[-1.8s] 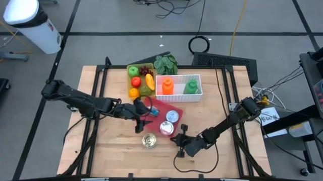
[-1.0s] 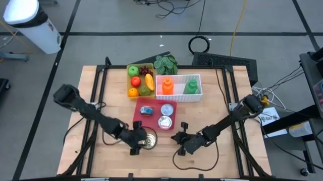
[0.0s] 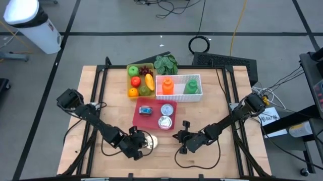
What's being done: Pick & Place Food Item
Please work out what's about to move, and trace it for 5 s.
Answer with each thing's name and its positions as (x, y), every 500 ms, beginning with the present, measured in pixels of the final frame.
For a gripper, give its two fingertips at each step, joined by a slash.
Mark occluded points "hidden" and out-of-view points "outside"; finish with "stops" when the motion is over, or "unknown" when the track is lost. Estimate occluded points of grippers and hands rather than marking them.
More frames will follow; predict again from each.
blue and pink labelled can: (150, 142) (146, 145) (143, 147) (144, 148) (146, 150) (146, 150) (146, 149) (145, 149) (146, 150) (151, 153) (152, 153)
robot's left gripper: (143, 143)/(143, 143) (141, 146)/(141, 146) (140, 145)/(140, 146) (135, 142)/(138, 148) (141, 147)/(143, 155) (146, 146)/(144, 156) (145, 142)/(142, 152) (143, 141)/(139, 150) (146, 141)/(141, 149) (151, 142)/(147, 150) (152, 137)/(149, 146)

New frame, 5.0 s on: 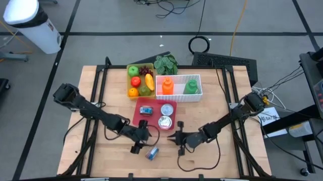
blue and pink labelled can: (152, 153) (155, 149) (155, 150) (154, 147) (152, 142) (153, 141) (153, 141) (154, 140) stops
robot's left gripper: (152, 137)/(149, 146) (145, 143)/(144, 152) (145, 141)/(146, 150) (147, 139)/(148, 148) (148, 143)/(149, 151) (145, 145)/(147, 153) (144, 135)/(146, 143) (147, 135)/(149, 144) (150, 138)/(151, 146) (154, 136)/(156, 145) (153, 139)/(155, 147)
robot's right gripper: (167, 137)/(167, 137) (163, 152)/(160, 141) (161, 152)/(155, 141) (156, 152)/(151, 143) (153, 143)/(152, 136) (154, 144)/(152, 136) (154, 143)/(152, 136) stops

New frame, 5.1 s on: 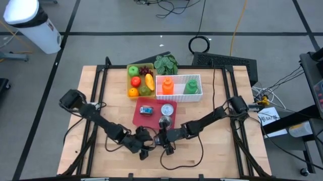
blue and pink labelled can: (156, 140) (153, 132) (150, 120) (146, 120) stops
robot's left gripper: (153, 140)/(154, 148) (150, 133)/(151, 143) (151, 128)/(153, 138) (152, 125)/(154, 134) (121, 100)/(121, 111) (127, 104)/(128, 113) stops
robot's right gripper: (155, 144)/(154, 139) (145, 131)/(145, 125) (145, 124)/(146, 119) (146, 125)/(147, 115) (184, 123)/(183, 112) (200, 122)/(197, 112) (204, 118)/(202, 108) (202, 121)/(200, 110) stops

